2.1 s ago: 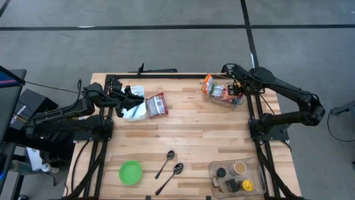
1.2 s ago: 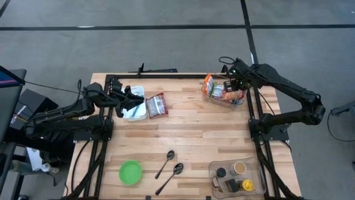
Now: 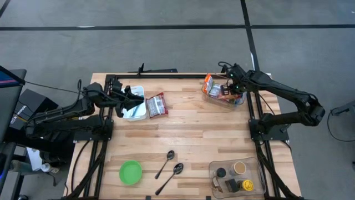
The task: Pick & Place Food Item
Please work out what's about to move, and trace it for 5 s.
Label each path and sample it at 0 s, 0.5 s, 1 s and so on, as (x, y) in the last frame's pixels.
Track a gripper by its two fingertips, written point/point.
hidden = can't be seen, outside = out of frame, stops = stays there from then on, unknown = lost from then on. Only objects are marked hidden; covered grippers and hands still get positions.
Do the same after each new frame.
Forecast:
robot's left gripper: (145, 99)/(144, 101) (145, 99)/(144, 101) (145, 99)/(144, 101) (145, 99)/(144, 101) (145, 99)/(144, 101) (145, 99)/(144, 101) (144, 97)/(143, 100) (138, 91)/(136, 93) (138, 90)/(136, 92) (140, 94)/(138, 96) (151, 121)/(149, 123)
robot's right gripper: (230, 91)/(231, 91) (227, 90)/(227, 90) (232, 93)/(232, 93) (233, 94)/(233, 94) (230, 91)/(233, 91) (215, 78)/(217, 77) (210, 85)/(212, 83) (203, 109)/(203, 107) (203, 114)/(202, 113) (198, 118)/(198, 117) (198, 122)/(198, 121)

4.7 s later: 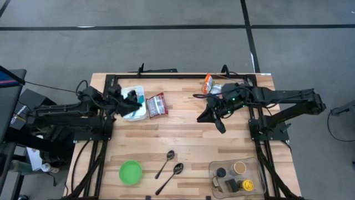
robot's left gripper: (143, 106)/(140, 108) (157, 130)/(155, 132) (166, 141)/(166, 143) (171, 153)/(171, 153) (167, 151)/(167, 151) (162, 160)/(162, 160) (161, 160)/(161, 160) (170, 163)/(170, 163) (173, 164)/(173, 164) (167, 161)/(167, 161) (167, 162)/(167, 163)

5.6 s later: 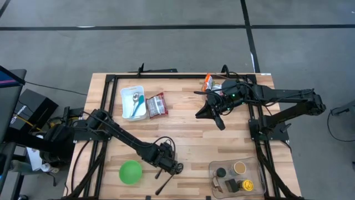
small dark metal spoon: (166, 163) (166, 163) (166, 163) (166, 163) (166, 163) (165, 162) (163, 162) (162, 161) (162, 161) (155, 156) (155, 156)
robot's left gripper: (164, 161)/(166, 163) (165, 163)/(168, 165) (165, 161)/(167, 163) (165, 161)/(167, 163) (164, 161)/(167, 163) (163, 162)/(165, 164) (161, 161)/(164, 163) (160, 161)/(161, 161) (161, 161)/(162, 162) (153, 155)/(154, 156) (156, 156)/(157, 157)

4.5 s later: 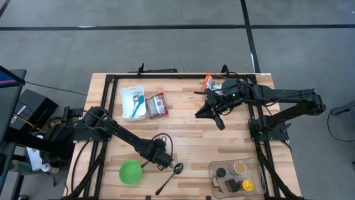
small dark metal spoon: (155, 156) (155, 156) (155, 156) (154, 156) (154, 156) (154, 156) (155, 154) (156, 151) (155, 137) (145, 112) (133, 93)
robot's left gripper: (153, 155)/(154, 156) (156, 156)/(157, 157) (154, 155)/(156, 157) (152, 157)/(154, 160) (153, 156)/(154, 157) (153, 156)/(154, 156) (154, 156)/(154, 156) (158, 151)/(158, 152) (160, 136)/(160, 136) (146, 108)/(146, 108) (133, 91)/(133, 91)

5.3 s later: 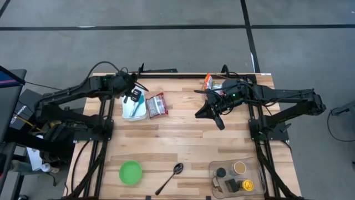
small dark metal spoon: (130, 88) (132, 87) (134, 94) (134, 102) stops
robot's left gripper: (131, 87)/(131, 87) (131, 84)/(131, 84) (134, 94)/(134, 94) (133, 103)/(133, 103) (132, 104)/(133, 104) (133, 104)/(135, 104) (138, 106)/(139, 106) (139, 103)/(139, 103) (146, 98)/(146, 98) (157, 113)/(157, 113) (160, 124)/(160, 124)

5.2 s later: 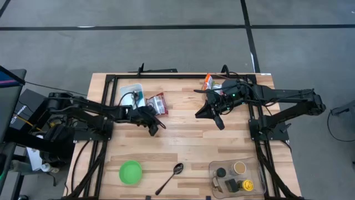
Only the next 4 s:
robot's left gripper: (160, 123)/(160, 123) (159, 124)/(159, 124) (151, 126)/(151, 126) (145, 129)/(145, 129) (154, 126)/(154, 126) (160, 103)/(160, 103) (165, 108)/(165, 108) (162, 113)/(162, 113) (161, 115)/(161, 116)

